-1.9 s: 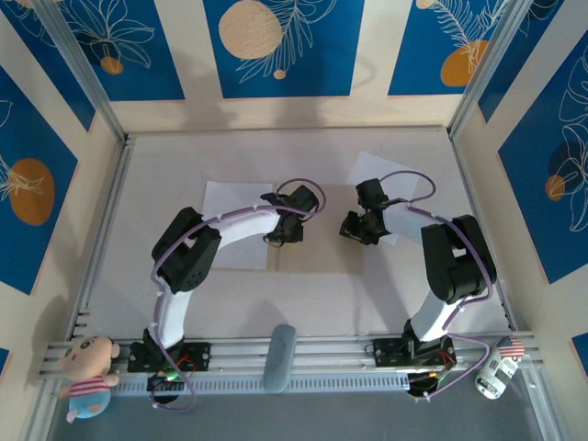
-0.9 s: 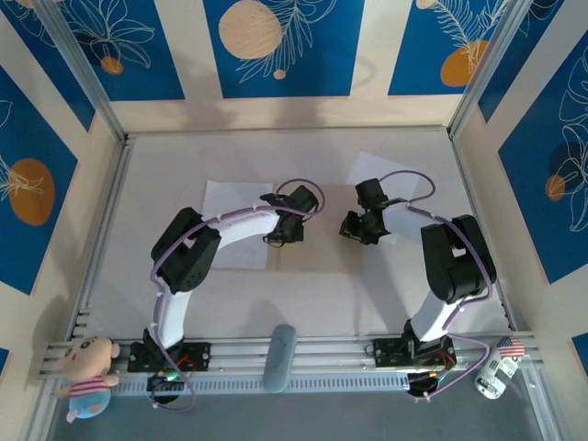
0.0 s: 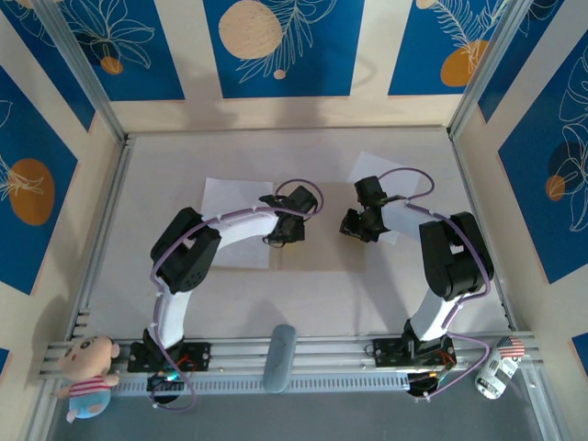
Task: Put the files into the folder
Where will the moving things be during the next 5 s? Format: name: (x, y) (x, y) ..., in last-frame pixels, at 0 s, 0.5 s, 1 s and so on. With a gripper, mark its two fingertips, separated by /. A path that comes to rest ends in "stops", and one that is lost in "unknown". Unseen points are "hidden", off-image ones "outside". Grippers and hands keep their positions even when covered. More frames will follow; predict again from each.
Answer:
beige folder with metal clip: (281, 224) (282, 223) (283, 222) (283, 224) (283, 226) (283, 228) (281, 229) (280, 228) (280, 228) (273, 227) (263, 226)
robot's left gripper: (289, 237)/(290, 237) (291, 236)/(291, 236) (293, 236)/(293, 236) (294, 232)/(294, 232) (290, 227)/(291, 227) (280, 218)/(291, 217) (277, 236)/(280, 236) (282, 224)/(283, 224) (279, 208)/(280, 208) (264, 208)/(271, 207) (234, 239)/(241, 238)
robot's right gripper: (345, 231)/(354, 234) (345, 231)/(355, 234) (346, 230)/(355, 233) (346, 230)/(355, 233) (345, 230)/(355, 233) (342, 230)/(351, 234) (341, 231)/(351, 234) (340, 231)/(350, 234) (340, 231)/(350, 234) (336, 231)/(345, 234) (318, 230)/(328, 232)

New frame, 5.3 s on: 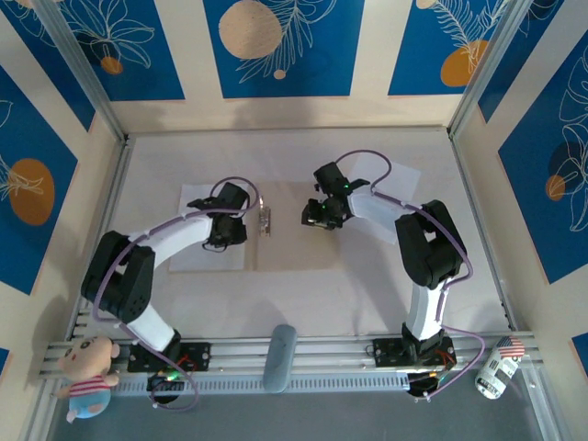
white paper sheet: (377, 197) (377, 197) (377, 198) (377, 199) (378, 200) (378, 203) (378, 205) (379, 208) (380, 216) (381, 223) (381, 223)
robot's left gripper: (229, 239)/(236, 237) (242, 230)/(252, 228) (295, 195)/(306, 194) (303, 198)/(314, 196) (306, 206)/(317, 205) (315, 208)/(326, 208) (315, 207)/(326, 207) (317, 205)/(328, 204) (319, 208)/(330, 207) (338, 213)/(353, 212) (346, 223)/(366, 224)
robot's right gripper: (307, 222)/(316, 224) (325, 200)/(336, 204) (346, 204)/(356, 210) (352, 217)/(361, 223) (367, 233)/(377, 240) (365, 218)/(374, 225) (357, 211)/(366, 217) (361, 221)/(370, 227) (369, 240)/(379, 247) (396, 208)/(406, 216) (407, 217)/(418, 227)

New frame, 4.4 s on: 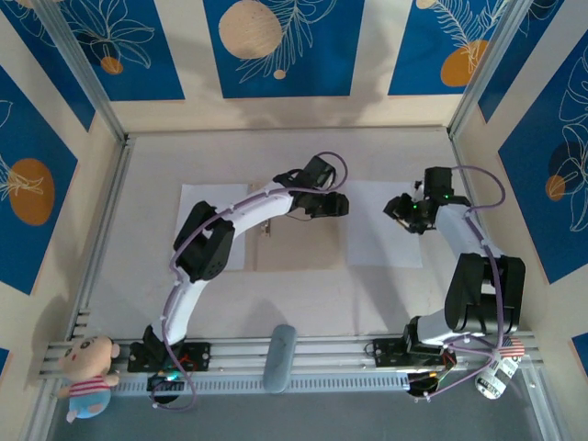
white paper sheet: (381, 223) (381, 223) (381, 223) (380, 223) (377, 222) (375, 220) (371, 218) (369, 219) (368, 219) (361, 217) (350, 214)
robot's left gripper: (332, 213)/(346, 212) (347, 221)/(367, 222) (345, 227)/(364, 229) (345, 227)/(365, 228) (345, 227)/(368, 229) (345, 227)/(373, 229) (345, 227)/(373, 228) (345, 227)/(365, 227) (346, 227)/(359, 226) (343, 222)/(353, 219) (330, 216)/(339, 212)
robot's right gripper: (387, 212)/(397, 220) (407, 216)/(418, 226) (406, 219)/(416, 229) (403, 222)/(413, 232) (400, 223)/(409, 233) (393, 222)/(402, 233) (387, 221)/(394, 232) (385, 218)/(392, 229) (384, 209)/(391, 220) (379, 206)/(385, 216) (373, 200)/(377, 212)

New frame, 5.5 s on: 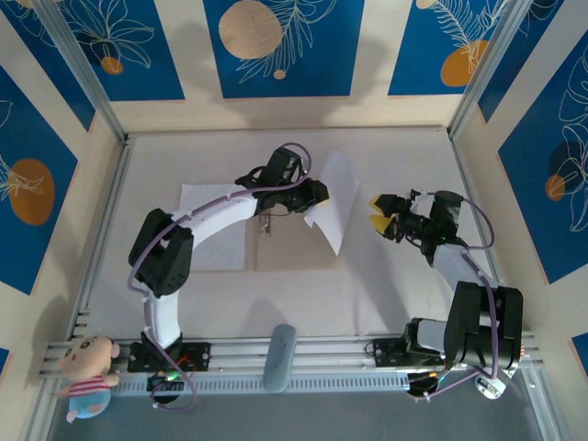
white paper sheet: (334, 201) (334, 188) (342, 174) (349, 164) (351, 175) (347, 174) (348, 176) (352, 175) (346, 180) (334, 190) (318, 198)
robot's left gripper: (320, 201)/(327, 197) (321, 188)/(328, 184) (325, 174)/(331, 169) (331, 172)/(336, 168) (323, 181)/(328, 177) (320, 180)/(325, 176) (320, 182)/(325, 178) (319, 182)/(326, 178) (294, 178)/(307, 167) (247, 196)/(264, 182) (238, 201)/(255, 186)
robot's right gripper: (370, 202)/(371, 215) (365, 198)/(365, 211) (364, 187)/(363, 196) (360, 185)/(358, 190) (366, 179)/(362, 181) (367, 177)/(362, 181) (367, 176)/(363, 181) (366, 176)/(365, 178) (364, 174)/(364, 175) (361, 185)/(362, 186) (312, 185)/(313, 186)

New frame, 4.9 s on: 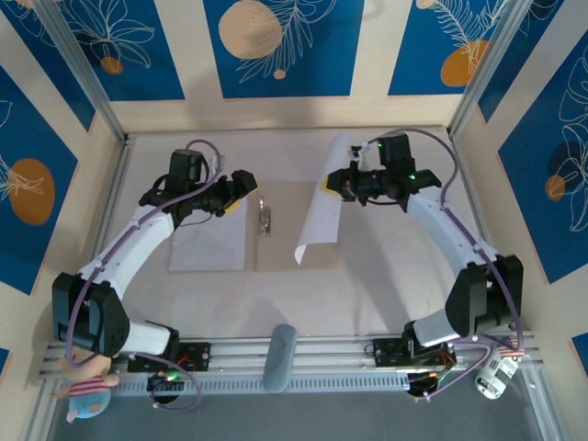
white paper sheet: (324, 198) (294, 202) (294, 222) (293, 223) (292, 225) (295, 225) (299, 225) (297, 219) stops
robot's right gripper: (322, 187)/(323, 188) (305, 195)/(306, 195) (311, 215)/(313, 216) (318, 219)/(319, 220) (318, 219)/(318, 219) (324, 221)/(324, 221) (324, 218)/(324, 218) (319, 210)/(319, 210) stops

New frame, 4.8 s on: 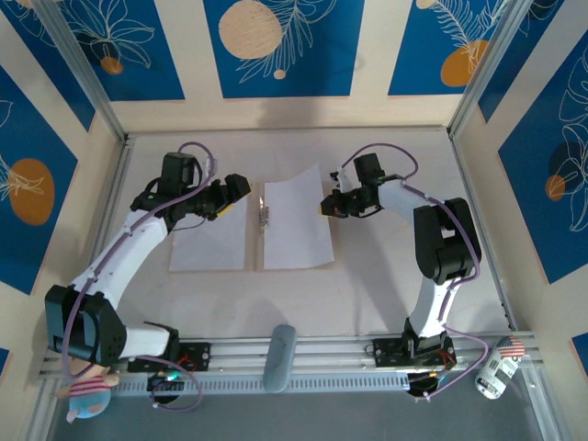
robot's left gripper: (232, 204)/(250, 190) (232, 204)/(250, 190) (232, 204)/(250, 190) (232, 204)/(250, 190) (233, 205)/(251, 191) (232, 205)/(250, 192) (260, 201)/(284, 199) (292, 219)/(315, 224) (289, 225)/(312, 229) (288, 232)/(311, 235) (288, 233)/(311, 235)
robot's right gripper: (319, 212)/(319, 212) (318, 209)/(319, 210) (316, 209)/(322, 211) (316, 208)/(326, 211) (317, 210)/(327, 213) (321, 205)/(336, 209) (340, 181)/(356, 185) (357, 195)/(372, 202) stops

